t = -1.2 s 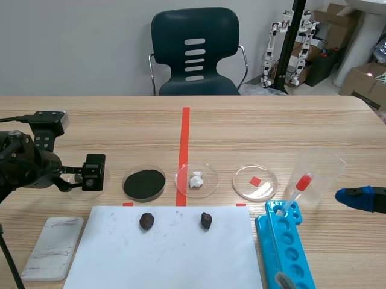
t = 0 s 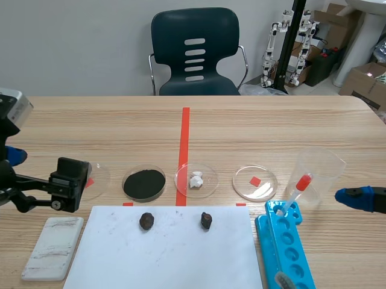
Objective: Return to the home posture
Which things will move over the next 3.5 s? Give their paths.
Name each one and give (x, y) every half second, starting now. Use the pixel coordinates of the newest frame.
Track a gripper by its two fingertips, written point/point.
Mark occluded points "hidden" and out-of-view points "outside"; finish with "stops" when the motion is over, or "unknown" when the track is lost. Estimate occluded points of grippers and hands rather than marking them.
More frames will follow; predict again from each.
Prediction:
left gripper: (27, 155)/(60, 202) (39, 158)/(82, 201) (50, 160)/(105, 200) (60, 162)/(122, 200) (61, 162)/(124, 201) stops

